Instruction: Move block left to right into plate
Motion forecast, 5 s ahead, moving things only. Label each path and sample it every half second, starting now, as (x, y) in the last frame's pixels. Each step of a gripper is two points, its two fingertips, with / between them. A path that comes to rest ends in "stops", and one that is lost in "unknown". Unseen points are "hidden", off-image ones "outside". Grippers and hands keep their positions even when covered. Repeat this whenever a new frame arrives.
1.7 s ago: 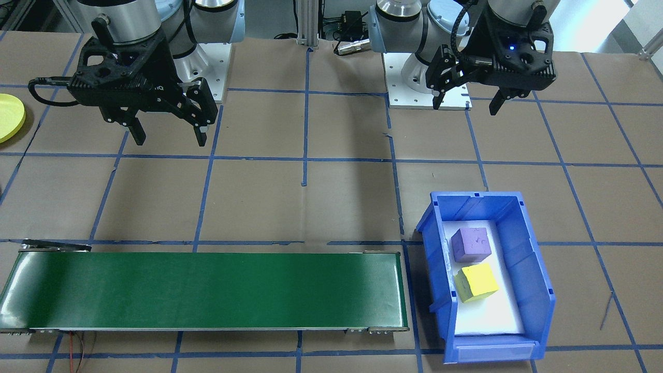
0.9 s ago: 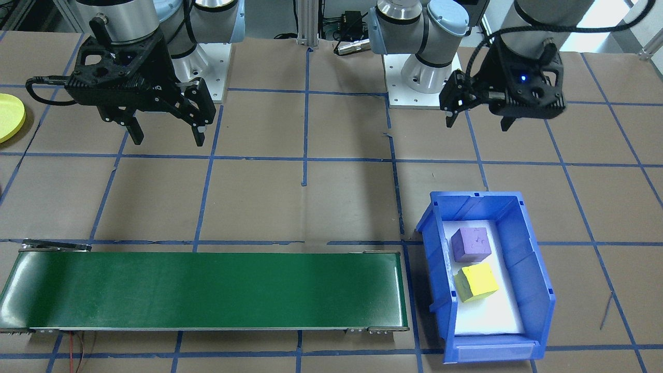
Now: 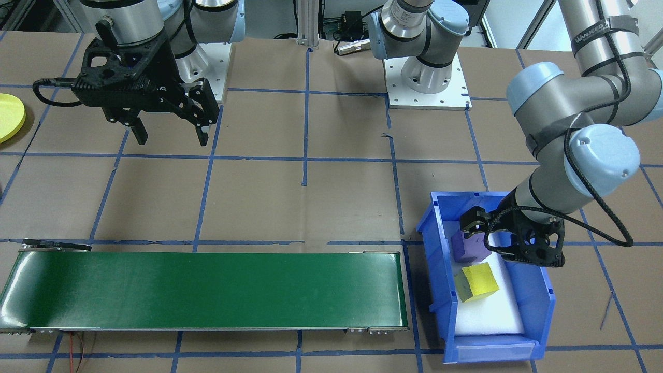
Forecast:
purple block: (470, 245) (470, 245) (470, 243) (468, 236) (466, 229) (440, 239) (398, 263) (379, 274) (360, 282) (344, 281) (328, 281)
robot's left gripper: (511, 240)/(467, 235) (504, 248)/(464, 242) (486, 252)/(462, 248) (481, 250)/(470, 249) (498, 227)/(486, 226) (440, 236)/(426, 236) (398, 281)/(384, 280) (401, 283)/(358, 281) (399, 272)/(355, 268) (442, 261)/(394, 260) (497, 274)/(453, 279)

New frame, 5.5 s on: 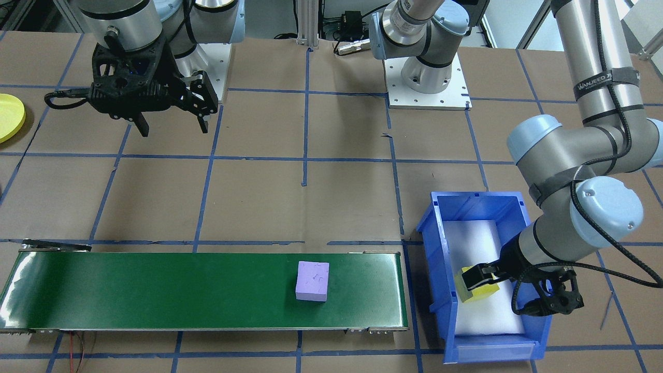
purple block: (312, 281) (296, 281) (280, 281) (264, 281) (248, 281) (231, 281) (215, 281) (199, 281) (184, 281) (168, 281) (153, 281)
yellow block: (476, 282) (480, 282) (484, 283) (484, 282) (448, 277) (412, 272) (382, 270) (373, 275) (364, 280) (351, 280) (336, 280)
robot's left gripper: (509, 279)/(469, 287) (502, 283)/(467, 294) (477, 284)/(464, 289) (493, 281)/(483, 284) (507, 256)/(496, 259) (452, 249)/(438, 251) (385, 268)/(372, 267) (385, 277)/(352, 275) (391, 279)/(347, 275) (415, 238)/(366, 234) (475, 151)/(423, 147)
robot's right gripper: (204, 129)/(149, 132) (203, 129)/(148, 133) (204, 129)/(148, 135) (183, 138)/(128, 147) (106, 153)/(52, 152) (60, 158)/(10, 151) (50, 165)/(2, 157) (61, 189)/(17, 180) (69, 217)/(28, 209) (72, 246)/(34, 240) (93, 256)/(60, 252)

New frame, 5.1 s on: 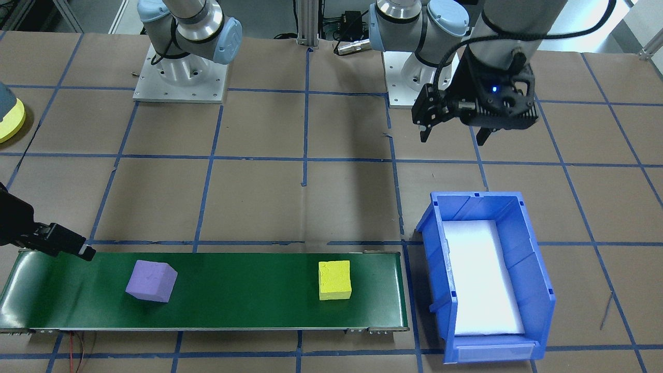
purple block: (151, 281) (135, 281) (120, 281) (103, 281) (83, 279) (63, 277) (47, 276) hidden hidden hidden hidden
yellow block: (335, 280) (319, 280) (304, 280) (288, 280) (273, 280) (257, 281) (241, 281) (225, 281) (208, 281) (192, 281) (175, 281)
robot's left gripper: (476, 143)/(424, 139) (479, 121)/(428, 117) (488, 118)/(436, 116) (490, 118)/(437, 114) (496, 119)/(443, 116) (505, 120)/(452, 118) (507, 120)/(455, 118) (504, 120)/(452, 118) stops
robot's right gripper: (93, 256)/(61, 252) (93, 263)/(61, 258) (103, 276)/(69, 272) (108, 278)/(73, 273) (109, 281)/(81, 277) (94, 280)/(79, 277) (42, 264)/(24, 262) outside outside outside outside

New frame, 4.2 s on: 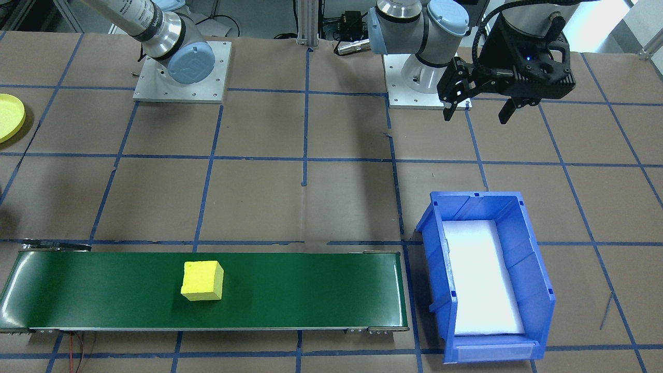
yellow block: (202, 281) (185, 281) (169, 281) (152, 281) (135, 281) (118, 282) (99, 280) (78, 277) (8, 241) hidden hidden
robot's right gripper: outside outside outside outside (89, 259)/(45, 259) (129, 278)/(87, 279) (128, 290)/(104, 291) (107, 286)/(91, 286) (9, 252)/outside outside outside

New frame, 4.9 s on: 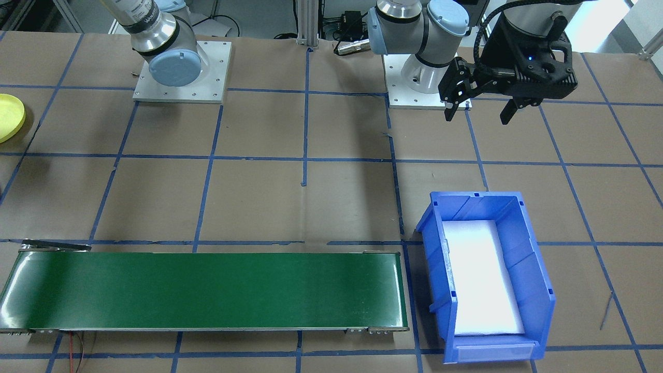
robot's left gripper: (502, 120)/(450, 117) (502, 120)/(450, 117) (502, 120)/(450, 117) (502, 120)/(450, 117) (502, 120)/(450, 117) (503, 119)/(450, 117) (503, 120)/(451, 118) (507, 126)/(454, 124) (501, 129)/(448, 127) (492, 125)/(440, 122) (487, 123)/(436, 120)
robot's right gripper: outside outside outside outside outside outside outside (65, 107)/(9, 109) (168, 114)/(112, 110) (205, 125)/(149, 120) (188, 124)/(134, 118)

